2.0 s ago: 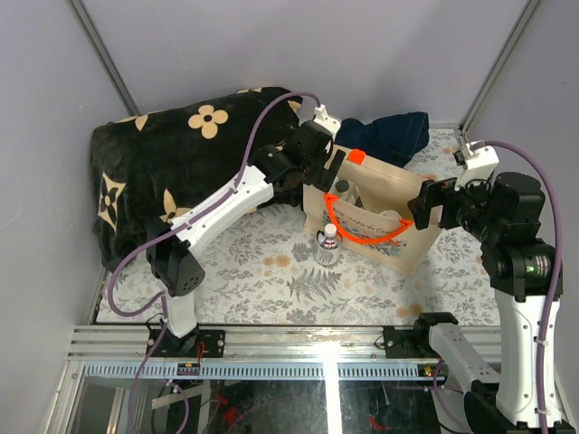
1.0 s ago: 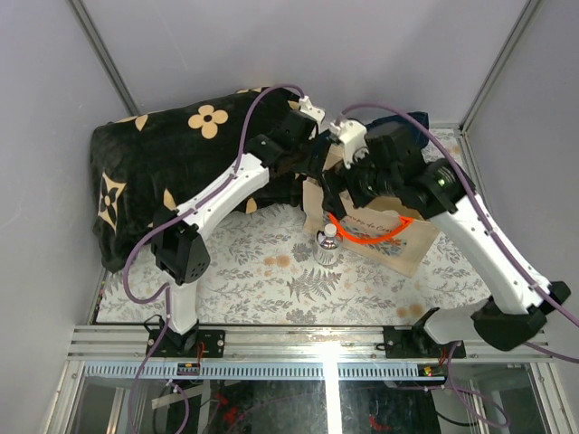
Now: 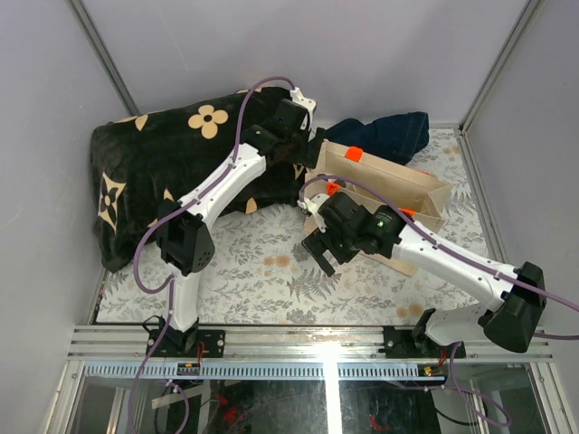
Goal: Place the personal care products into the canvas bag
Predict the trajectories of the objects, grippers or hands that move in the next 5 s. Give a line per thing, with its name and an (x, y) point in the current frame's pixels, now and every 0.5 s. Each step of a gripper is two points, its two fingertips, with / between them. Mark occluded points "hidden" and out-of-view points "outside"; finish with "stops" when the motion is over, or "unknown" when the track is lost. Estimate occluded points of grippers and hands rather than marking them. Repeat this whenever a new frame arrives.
left gripper: (311, 168)/(299, 164) (312, 167)/(300, 164) (312, 167)/(302, 164) (312, 167)/(303, 164) (313, 166)/(306, 164) (314, 166)/(308, 164) stops
right gripper: (330, 275)/(305, 243) (326, 272)/(301, 242) (326, 263)/(303, 233) (326, 263)/(303, 234) (325, 261)/(303, 233) (329, 262)/(307, 233) (338, 224)/(322, 188) (356, 198)/(347, 159) (373, 192)/(368, 157) (383, 201)/(384, 170) (392, 201)/(395, 170)

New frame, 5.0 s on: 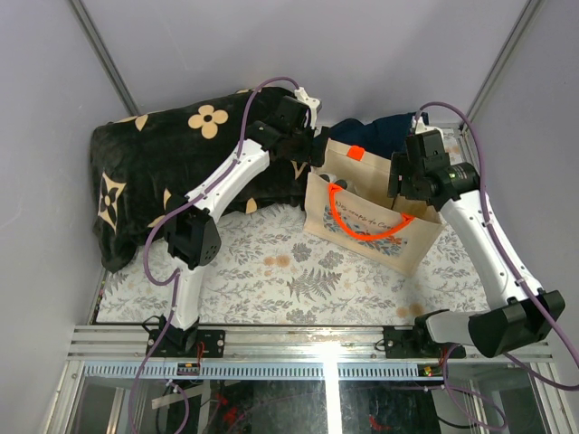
left gripper: (318, 166)/(312, 164) (319, 166)/(314, 164) (319, 166)/(314, 164) (319, 166)/(314, 164) (321, 167)/(315, 164) (322, 167)/(316, 164) (322, 167)/(317, 165) (322, 166)/(317, 164) (324, 164)/(312, 160) (311, 147)/(293, 144) (280, 123)/(258, 120)
right gripper: (393, 201)/(395, 170) (402, 207)/(405, 177) (399, 219)/(402, 190) (397, 220)/(401, 191) (397, 224)/(401, 195) (394, 226)/(398, 200) (391, 227)/(396, 200) (393, 214)/(398, 185) (396, 189)/(403, 156) (399, 164)/(405, 131) (419, 145)/(427, 112)

